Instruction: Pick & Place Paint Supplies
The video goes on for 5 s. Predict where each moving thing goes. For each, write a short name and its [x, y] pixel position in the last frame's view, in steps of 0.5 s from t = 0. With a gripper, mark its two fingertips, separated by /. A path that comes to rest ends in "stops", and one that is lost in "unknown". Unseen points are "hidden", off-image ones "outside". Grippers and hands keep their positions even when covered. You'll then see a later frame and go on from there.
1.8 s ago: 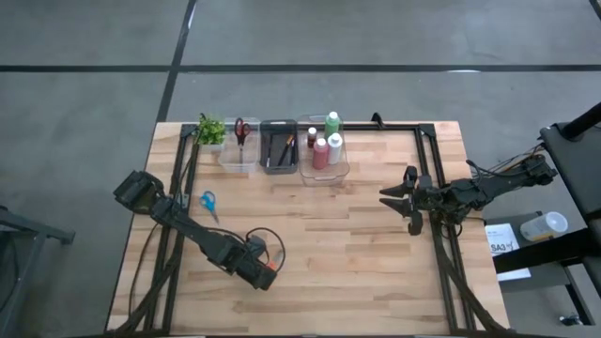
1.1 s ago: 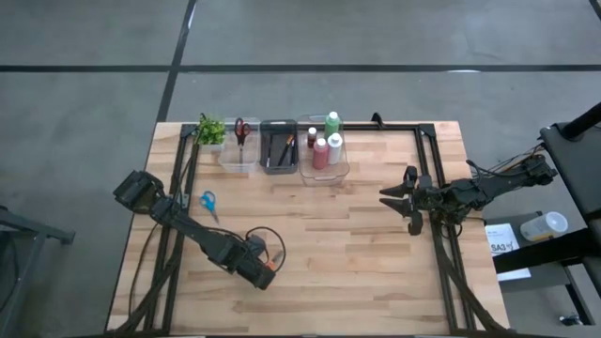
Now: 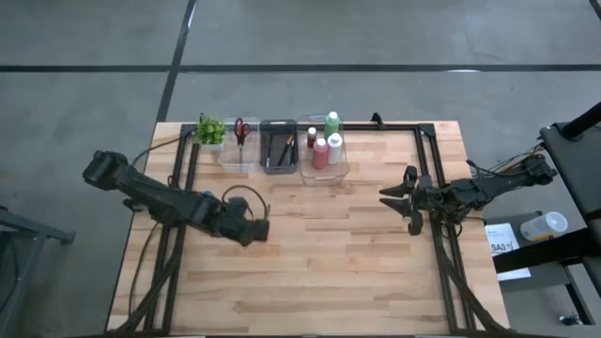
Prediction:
orange scissors: [257, 232] [248, 190] [240, 156] [239, 142] [246, 150] stops
robot's left gripper: [254, 231]/[255, 231] [243, 187]/[244, 187] [227, 147]/[228, 147] [231, 138]/[232, 138] [235, 147]/[236, 147] [233, 147]/[237, 148] [228, 149]/[233, 149] [208, 168]/[214, 167] [212, 191]/[217, 190] [212, 197]/[217, 196] [212, 199]/[217, 198]

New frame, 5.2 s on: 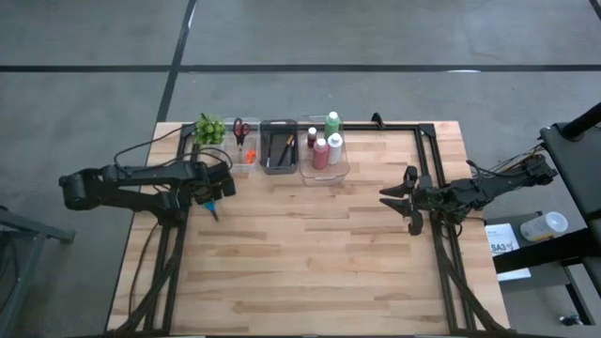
blue scissors: [209, 204] [213, 194] [216, 184] [221, 167] [228, 144] [239, 143] [242, 148] [245, 149] stops
robot's left gripper: [213, 199]/[217, 198] [217, 196]/[218, 196] [219, 185]/[220, 185] [225, 157]/[225, 157] [230, 132]/[230, 132] [241, 127]/[241, 127] [249, 133]/[250, 134] [250, 137]/[252, 137] [249, 137]/[253, 138] [250, 129]/[255, 130] [261, 114]/[261, 115]

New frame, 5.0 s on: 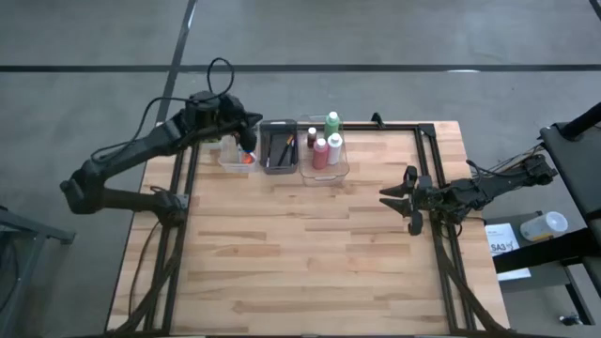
robot's left gripper: [261, 114]/[261, 115] [261, 119]/[261, 119] [242, 132]/[242, 132] [219, 141]/[219, 141] [209, 146]/[209, 146] [214, 149]/[214, 149] [228, 158]/[228, 158] [232, 163]/[233, 164] stops

